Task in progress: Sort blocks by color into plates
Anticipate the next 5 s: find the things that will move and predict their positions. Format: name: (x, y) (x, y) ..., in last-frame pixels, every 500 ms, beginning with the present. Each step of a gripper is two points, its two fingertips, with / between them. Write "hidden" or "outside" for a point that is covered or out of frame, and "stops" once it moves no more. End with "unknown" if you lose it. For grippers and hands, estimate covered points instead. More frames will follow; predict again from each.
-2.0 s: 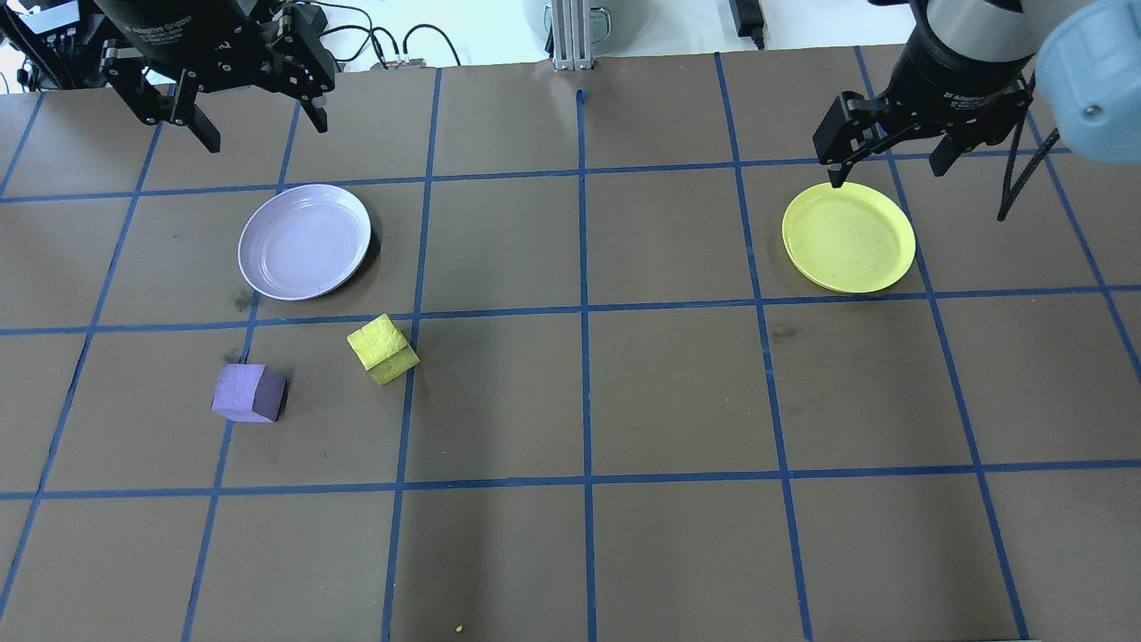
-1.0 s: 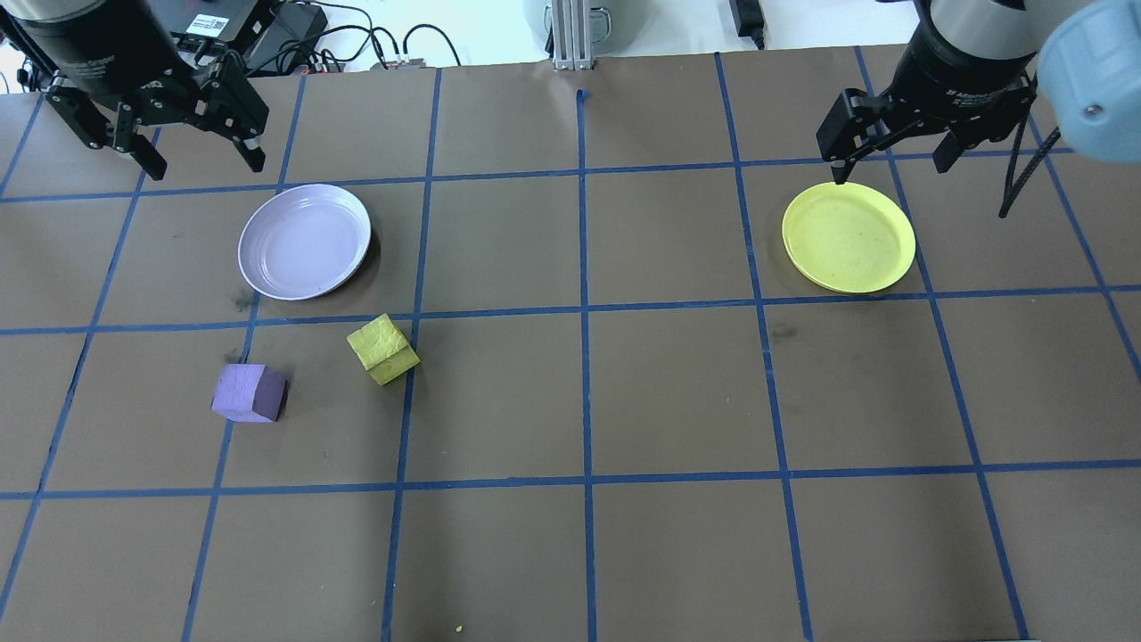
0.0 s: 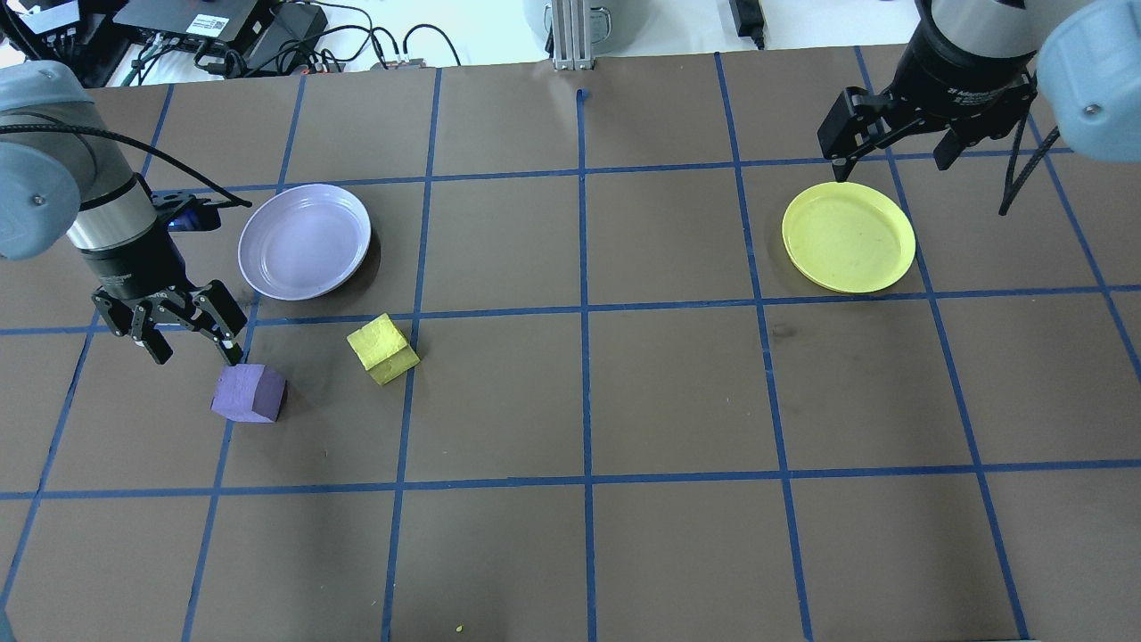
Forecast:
purple block: (250, 392) (250, 392) (250, 392) (250, 392) (248, 392) (248, 391) (248, 392) (245, 389) (234, 354) (245, 256) (264, 215)
robot's left gripper: (165, 357)/(231, 359) (186, 383)/(247, 386) (196, 385)/(256, 388) (206, 386)/(263, 389) (214, 376)/(268, 379) (223, 381)/(276, 381) (234, 385)/(266, 385) (244, 383)/(248, 383) (239, 353)/(241, 353) (246, 245)/(250, 246) (259, 202)/(279, 204)

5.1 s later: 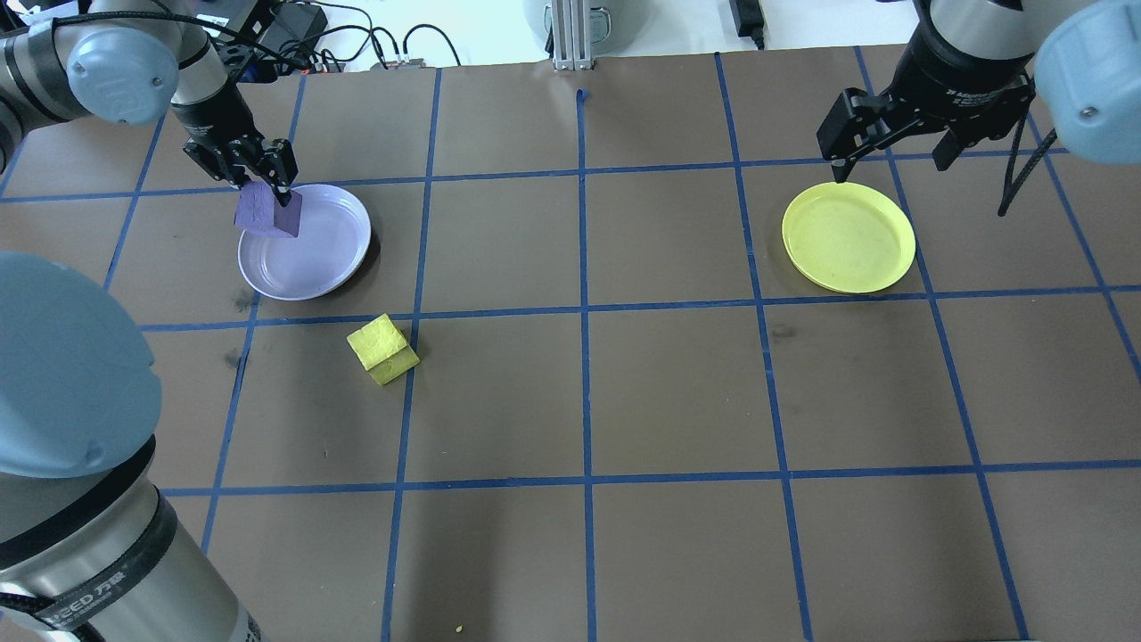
purple block: (267, 210) (312, 205) (331, 213) stops
robot's left gripper: (257, 199)/(284, 201) (241, 185)/(298, 191) (246, 180)/(299, 184) (310, 170)/(371, 170) (297, 248)/(361, 233) (254, 280)/(319, 255) (274, 324)/(338, 290) (311, 334)/(372, 299) (332, 335)/(392, 303) (334, 351)/(394, 321) (355, 358)/(385, 343)

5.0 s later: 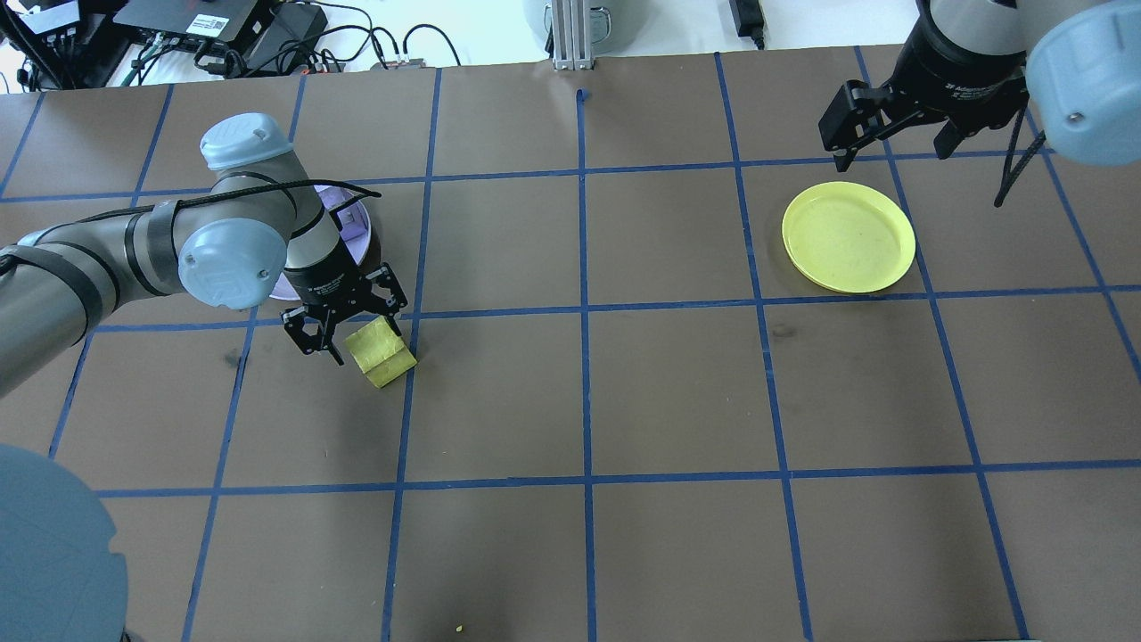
yellow block: (380, 353) (376, 357) (376, 355) (376, 354) (374, 353) (388, 349) (435, 336) (522, 325) (563, 332) (579, 341) (609, 348)
robot's left gripper: (354, 357)/(385, 341) (359, 360)/(385, 347) (359, 357)/(385, 344) (358, 355)/(384, 342) (357, 354)/(384, 341) (355, 354)/(386, 338) (403, 340)/(437, 326) (502, 321)/(539, 307) (546, 333)/(586, 321) (556, 341)/(593, 330) (592, 349)/(628, 341)

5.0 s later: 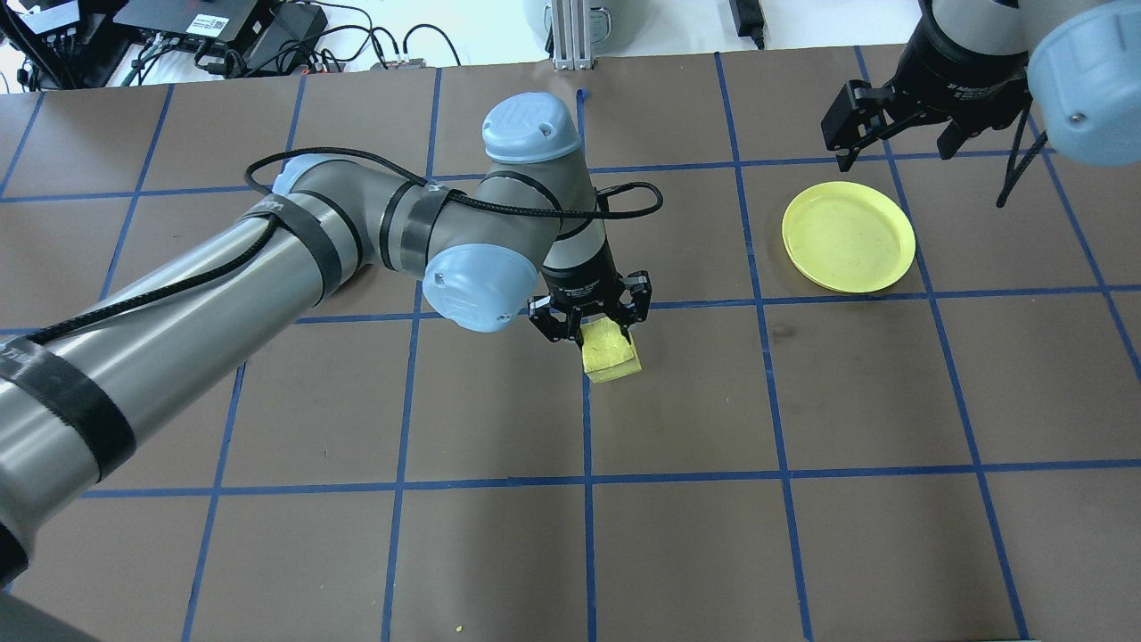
yellow block: (608, 348) (617, 346) (617, 342) (619, 338) (619, 336) (620, 340) (632, 342) stops
robot's left gripper: (590, 349)/(626, 341) (597, 346)/(635, 338) (596, 342)/(638, 333) (594, 337)/(639, 327) (594, 336)/(641, 325) (593, 339)/(643, 327) (589, 347)/(658, 332) (605, 342)/(673, 326) (577, 303)/(646, 290) (456, 258)/(529, 254) (408, 250)/(485, 249)
robot's right gripper: (845, 163)/(940, 153) (845, 162)/(940, 152) (845, 158)/(940, 148) (844, 160)/(939, 150) (843, 163)/(937, 154) (843, 163)/(937, 153) (833, 169)/(925, 160) (827, 173)/(918, 163) (809, 178)/(897, 170) (748, 199)/(832, 187) (634, 269)/(703, 241)

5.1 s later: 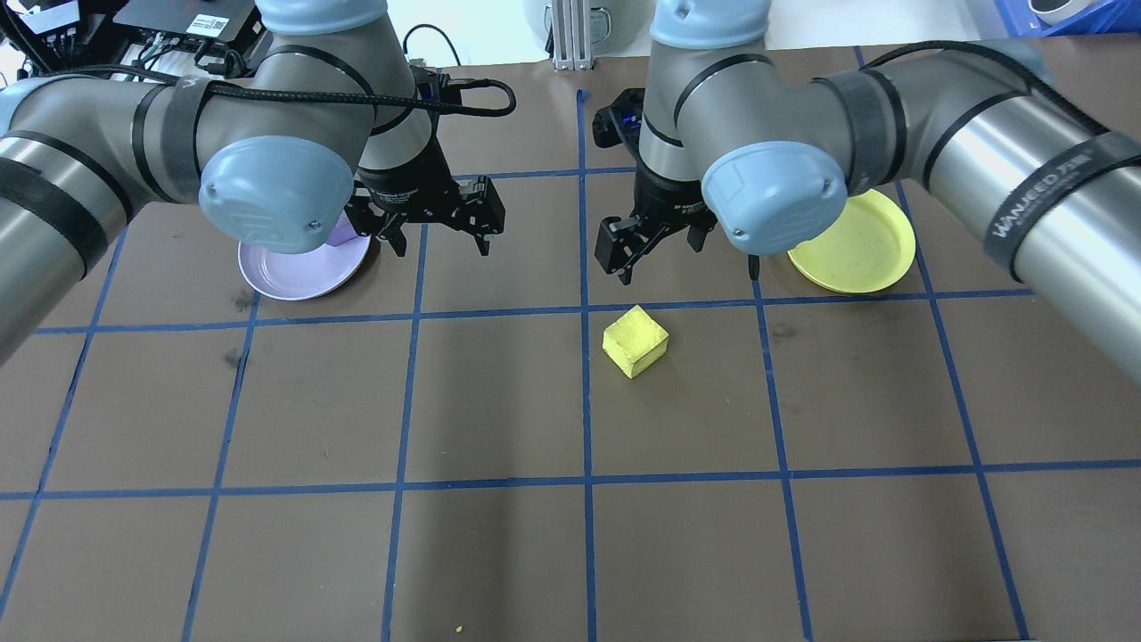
yellow block: (635, 342) (635, 342) (635, 342) (636, 342) (638, 342) (637, 340) (653, 309) (734, 235) (832, 196) (854, 199) (848, 223)
robot's left gripper: (405, 248)/(482, 247) (396, 241)/(474, 242) (387, 238)/(464, 244) (386, 237)/(464, 242) (381, 237)/(460, 244) (378, 237)/(458, 244) (377, 236)/(457, 243) (376, 237)/(456, 243) (368, 236)/(448, 241) stops
robot's right gripper: (624, 278)/(690, 248) (612, 306)/(670, 273) (606, 327)/(660, 293) (607, 347)/(657, 313) (608, 357)/(655, 325) (630, 343)/(630, 343) (635, 308)/(635, 308) (729, 224)/(729, 224) (840, 187)/(840, 187) (848, 195)/(849, 195) (817, 227)/(874, 209)

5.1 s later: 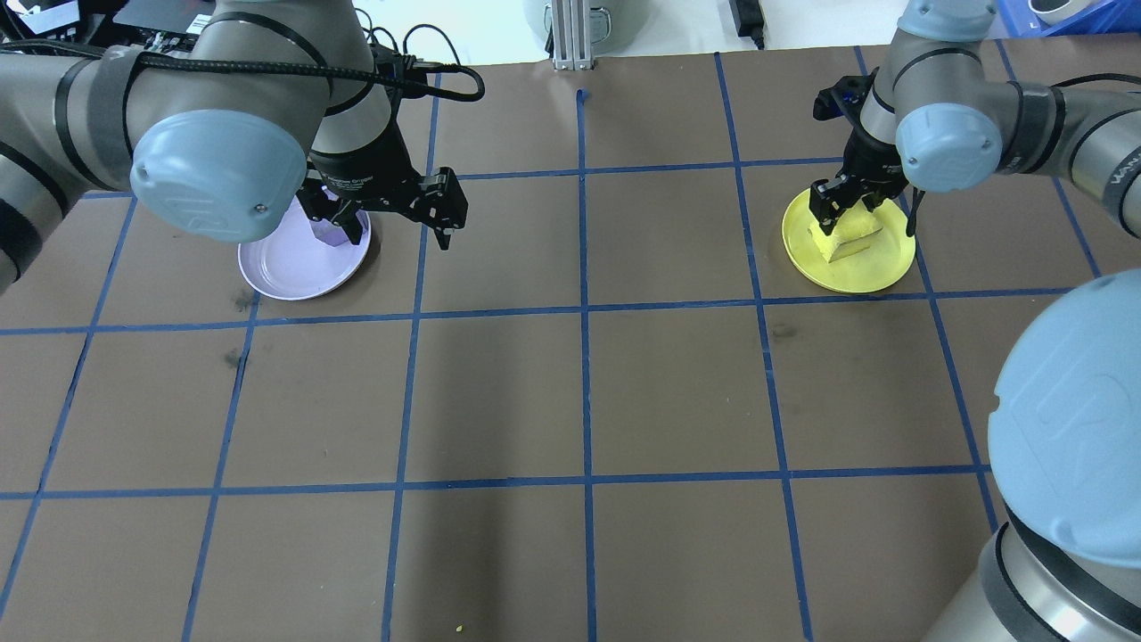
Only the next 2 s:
robot's right gripper: (817, 230)/(873, 212) (826, 218)/(885, 199) (857, 180)/(931, 163) (878, 175)/(978, 179) (859, 184)/(963, 189)

